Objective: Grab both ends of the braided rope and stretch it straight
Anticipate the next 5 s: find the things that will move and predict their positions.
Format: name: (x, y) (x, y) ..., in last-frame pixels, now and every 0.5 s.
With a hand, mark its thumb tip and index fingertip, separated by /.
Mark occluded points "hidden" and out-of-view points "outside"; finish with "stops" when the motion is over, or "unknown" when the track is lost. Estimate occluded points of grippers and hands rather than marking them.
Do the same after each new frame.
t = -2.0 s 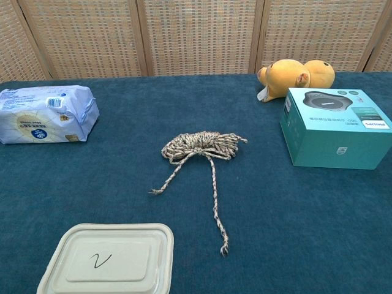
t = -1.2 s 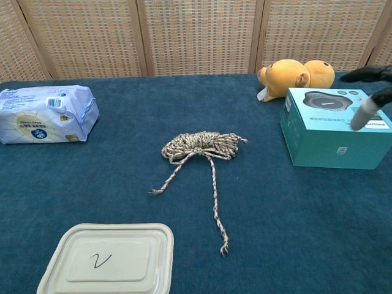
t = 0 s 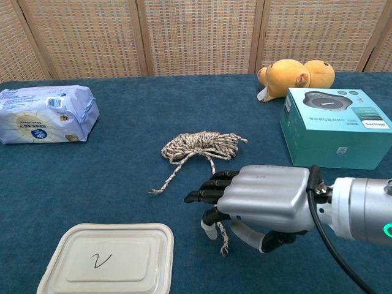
left robot hand: outside outside outside outside outside outside outside outside outside (41, 167)/(63, 131) (103, 187)/(118, 162)
right robot hand: (233, 225)/(214, 238) (229, 236)/(215, 247) (266, 213)/(251, 224) (282, 186)/(264, 186) (279, 176)/(263, 167) (273, 185)/(261, 176) (269, 196)/(263, 190) (271, 196)/(270, 192) (276, 176)/(274, 172) (280, 174)/(279, 171) (279, 177)/(278, 173)

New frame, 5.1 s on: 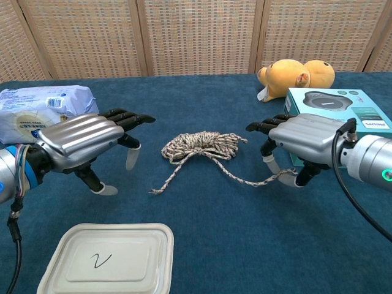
braided rope bundle: (206, 151) (206, 151) (206, 151) (207, 151) (207, 151) (208, 151) (208, 150) (207, 149) (203, 147) (194, 146) (184, 150)
teal Philips box: (337, 127) (337, 127) (337, 127) (337, 127) (337, 127) (338, 127) (339, 127) (339, 126) (339, 126) (345, 124) (346, 124)
left robot hand: (116, 191)/(129, 168) (138, 194)/(147, 176) (151, 196)/(157, 184) (157, 199)/(162, 188) (160, 199)/(164, 190) (158, 198)/(162, 190) (158, 193)/(160, 189) (151, 187)/(152, 184) (97, 155)/(97, 152) (39, 131)/(38, 128) (11, 94)/(14, 75)
right robot hand: (279, 177)/(277, 173) (280, 178)/(278, 175) (282, 178)/(280, 175) (284, 178)/(282, 174) (287, 178)/(285, 173) (288, 178)/(287, 173) (289, 178)/(287, 173) (289, 176)/(288, 172) (305, 160)/(304, 156) (345, 139)/(343, 135) (368, 95)/(367, 77)

